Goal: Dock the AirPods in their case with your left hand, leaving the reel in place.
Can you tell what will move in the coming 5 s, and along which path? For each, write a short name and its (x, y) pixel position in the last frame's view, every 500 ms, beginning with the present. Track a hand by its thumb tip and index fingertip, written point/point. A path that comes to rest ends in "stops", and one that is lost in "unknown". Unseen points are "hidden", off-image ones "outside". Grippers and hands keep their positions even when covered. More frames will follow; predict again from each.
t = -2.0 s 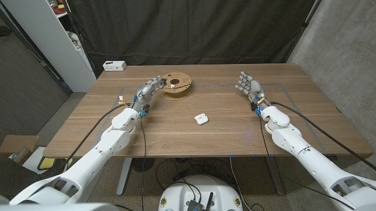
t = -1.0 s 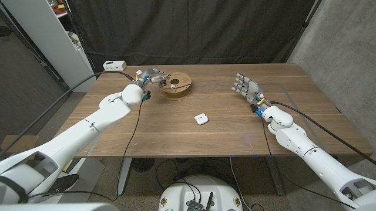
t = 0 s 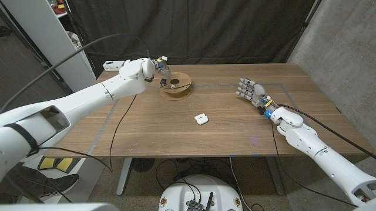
white AirPod earbud: (173, 86) (173, 86) (173, 86) (173, 86) (174, 87) (174, 88) (176, 89) (181, 93) (187, 99) (193, 104) (198, 108)
left robot hand: (170, 81)/(171, 79) (170, 86)/(171, 83) (172, 87)/(173, 84) (173, 88)/(174, 85) (174, 89)/(175, 86) (174, 89)/(175, 86) (176, 91)/(177, 88) (181, 95)/(182, 92) (186, 101)/(187, 98) (193, 106)/(194, 103) (197, 110)/(199, 107)
right robot hand: (250, 82)/(241, 79) (251, 83)/(241, 80) (252, 85)/(242, 82) (254, 86)/(243, 83) (255, 87)/(244, 84) (257, 89)/(245, 85) (256, 90)/(244, 85) (252, 91)/(239, 86) (253, 91)/(239, 87) (258, 91)/(243, 88) (265, 93)/(250, 89)

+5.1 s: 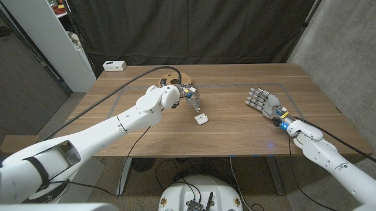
white AirPod earbud: (199, 109) (199, 113) (200, 116) (200, 117) (200, 118) (200, 118) (200, 118) (200, 118) (201, 118) (201, 118) hidden
left robot hand: (197, 111)/(199, 108) (197, 114)/(200, 111) (198, 116)/(200, 114) (198, 118)/(201, 115) (199, 118)/(201, 116) (199, 119)/(201, 116) (198, 119)/(200, 117) (198, 120)/(200, 117) stops
right robot hand: (266, 93)/(251, 89) (269, 95)/(254, 91) (272, 97)/(257, 92) (273, 98)/(259, 93) stops

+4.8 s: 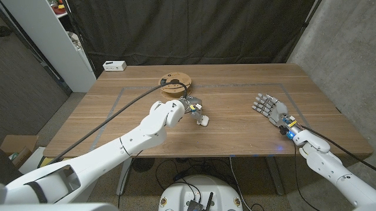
left robot hand: (200, 121)/(201, 117) (202, 121)/(203, 117) (203, 121)/(205, 116) (204, 120)/(207, 116) (204, 120)/(207, 116) (204, 121)/(206, 117) (204, 123)/(204, 117) (205, 123)/(204, 117) (206, 121)/(205, 117) (207, 119)/(207, 116) (208, 118)/(208, 115)

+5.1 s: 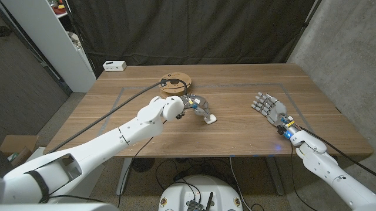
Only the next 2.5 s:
left robot hand: (209, 118)/(209, 115) (211, 116)/(212, 114) (211, 108)/(215, 103) (212, 97)/(213, 87) (208, 88)/(206, 76) (204, 85)/(200, 74)
right robot hand: (273, 100)/(258, 93) (274, 100)/(259, 93) (272, 97)/(258, 91) (272, 91)/(258, 85) (269, 86)/(255, 82) (266, 84)/(252, 80)

